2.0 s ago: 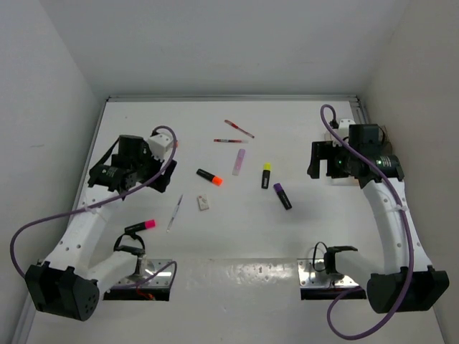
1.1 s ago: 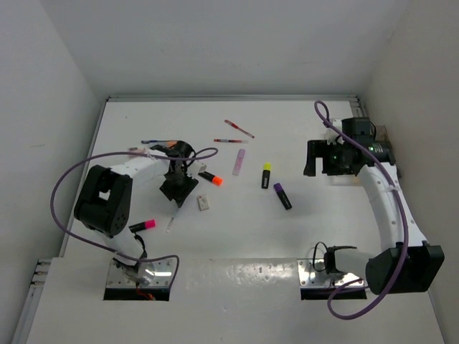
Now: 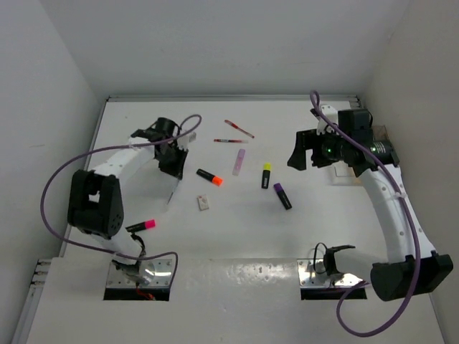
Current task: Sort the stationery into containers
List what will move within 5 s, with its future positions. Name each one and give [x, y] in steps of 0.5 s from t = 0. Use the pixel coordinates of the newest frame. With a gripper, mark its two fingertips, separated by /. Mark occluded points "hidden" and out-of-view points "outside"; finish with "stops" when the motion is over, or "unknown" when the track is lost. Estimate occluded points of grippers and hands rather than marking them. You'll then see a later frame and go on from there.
clear grey pen: [174, 191] [199, 137] [216, 130] [228, 130] [230, 129] [232, 132] [257, 132] [306, 123] hidden hidden hidden
robot's left gripper: [180, 177]/[181, 178] [200, 123]/[202, 124] [221, 115]/[221, 116] [228, 116]/[228, 117] [229, 115]/[230, 115] [230, 121]/[231, 121] [212, 118]/[220, 117] [193, 116]/[207, 119] [188, 126]/[201, 128] [178, 131]/[189, 131] [178, 132]/[188, 132]
robot's right gripper: [289, 162]/[310, 157] [273, 143]/[290, 135] [244, 141]/[255, 134] [229, 133]/[236, 129] [227, 130]/[230, 128] [229, 130]/[229, 129] [259, 126]/[260, 125] [339, 116]/[340, 115] [354, 115]/[354, 114] [355, 115]/[355, 114] [352, 126]/[352, 125]

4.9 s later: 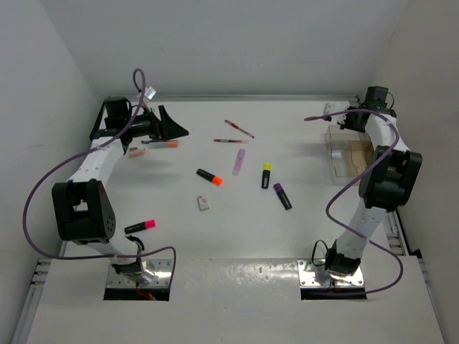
red pen with clear cap: [231, 141] [231, 141] [231, 141] [231, 141] [231, 141] [231, 141] [229, 141] [225, 140] [223, 138] [231, 131] [238, 126]
robot's left gripper: [178, 132]/[188, 132] [178, 134]/[188, 134] [181, 123]/[194, 128] [210, 118]/[218, 132] [223, 125]/[228, 135] [226, 134]/[230, 142] [228, 140]/[230, 145] [236, 149]/[236, 151] [224, 127]/[225, 129] [235, 125]/[236, 126] [237, 127]/[238, 127]
robot's right gripper: [353, 124]/[353, 123] [350, 132]/[350, 129] [345, 133]/[348, 125] [318, 117]/[333, 105] [297, 142]/[309, 135] [295, 146]/[306, 139] [295, 146]/[306, 140] [294, 145]/[305, 139] [286, 141]/[296, 136] [256, 131]/[264, 128] [240, 125]/[246, 125]

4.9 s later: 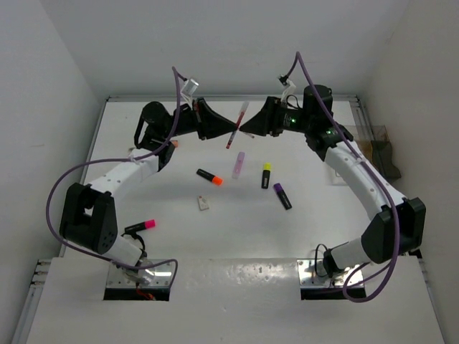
red pen with clear cap: [237, 125] [238, 126] [236, 123] [238, 125] [270, 110] hidden hidden hidden [346, 138] hidden [346, 138]
robot's left gripper: [237, 125]/[237, 126] [236, 125]/[236, 126] [234, 122]/[234, 123] [239, 126]/[239, 127] [231, 114]/[238, 122] [217, 117]/[226, 123] [215, 120]/[223, 125] [215, 116]/[224, 121] [215, 118]/[224, 122] [207, 116]/[216, 120] [199, 117]/[208, 120]
robot's right gripper: [241, 127]/[247, 127] [240, 118]/[245, 118] [244, 111]/[249, 111] [236, 111]/[238, 111] [256, 101]/[258, 100] [317, 108]/[319, 106] [336, 111]/[336, 109] [339, 123]/[340, 121] [331, 114]/[337, 109] [250, 105]/[259, 98] [242, 122]/[250, 116]

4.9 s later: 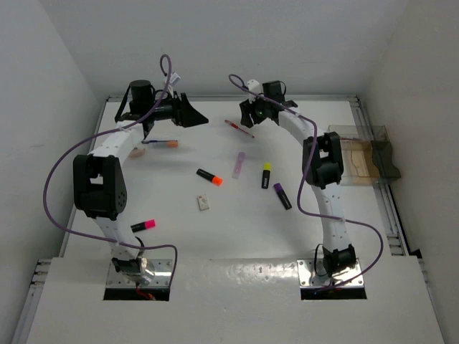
red ballpoint pen: [240, 129] [240, 129] [240, 129] [240, 129] [261, 131] [287, 132] [313, 132] [339, 133] hidden [264, 122] [242, 124]
robot's left gripper: [200, 116]/[208, 120] [198, 117]/[206, 120] [197, 118]/[205, 120] [197, 118]/[205, 121] [197, 119]/[205, 122] [198, 120]/[206, 124] [202, 123]/[209, 127] [203, 127]/[210, 130] [204, 136]/[210, 142] [213, 110]/[213, 109] [225, 110]/[225, 105]
robot's right gripper: [242, 123]/[250, 116] [238, 126]/[245, 120] [239, 128]/[245, 123] [240, 130]/[243, 127] [256, 135]/[256, 135] [313, 114]/[313, 113] [352, 121]/[352, 120] [357, 122]/[357, 121] [318, 113]/[319, 112] [263, 126]/[264, 126] [243, 126]/[244, 125]

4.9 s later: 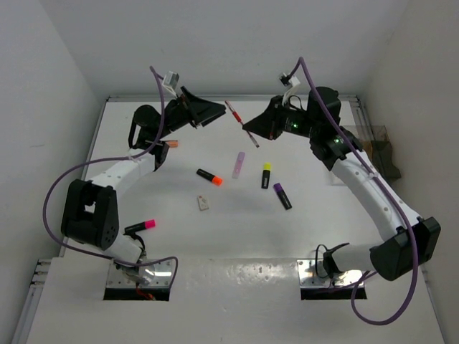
red ballpoint pen: [242, 124] [243, 125] [244, 126] [248, 137] [248, 139] [249, 142] [253, 143] hidden hidden hidden hidden
robot's left gripper: [225, 110]/[225, 105] [233, 107]/[233, 106] [241, 103]/[242, 103] [253, 117]/[254, 119] [254, 118]/[255, 119] [255, 121]/[255, 122] [253, 118]/[257, 123] [213, 105]/[221, 105] [216, 116]/[223, 117] [216, 119]/[224, 118] [217, 120]/[224, 119]
robot's right gripper: [244, 125]/[245, 125] [239, 129]/[240, 129] [238, 128]/[242, 124] [246, 139]/[249, 137] [246, 144]/[249, 141] [244, 142]/[247, 140] [245, 142]/[246, 142] [305, 123]/[306, 122] [348, 123]/[348, 122] [352, 119]/[353, 118] [351, 130]/[352, 123]

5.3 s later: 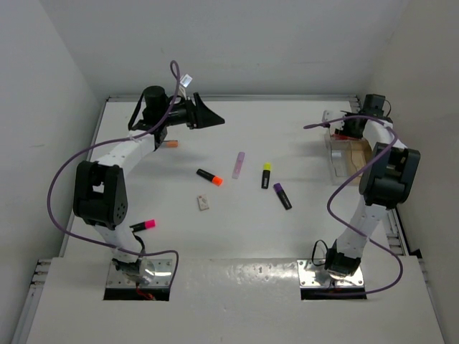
blue pen: [159, 141] [159, 141] [159, 141] [159, 141] [160, 138] [163, 126] [182, 55] [213, 54] [219, 59] [224, 64] [228, 67]
robot's left gripper: [216, 121]/[224, 120] [165, 105]/[176, 113] [141, 126]/[145, 131] [144, 137]/[147, 142] [147, 141]/[149, 144] [150, 137]/[151, 139] [179, 75]/[180, 77] [213, 77]/[213, 78] [220, 83]/[220, 83] [221, 84]/[221, 84] [214, 82]/[220, 88]
robot's right gripper: [351, 131]/[353, 123] [333, 110]/[340, 101] [300, 138]/[307, 131] [299, 139]/[307, 131] [299, 140]/[306, 132] [291, 132]/[299, 126] [263, 89]/[269, 89] [233, 51]/[238, 49] [224, 49]/[229, 48] [221, 54]/[222, 53] [238, 62]/[239, 61]

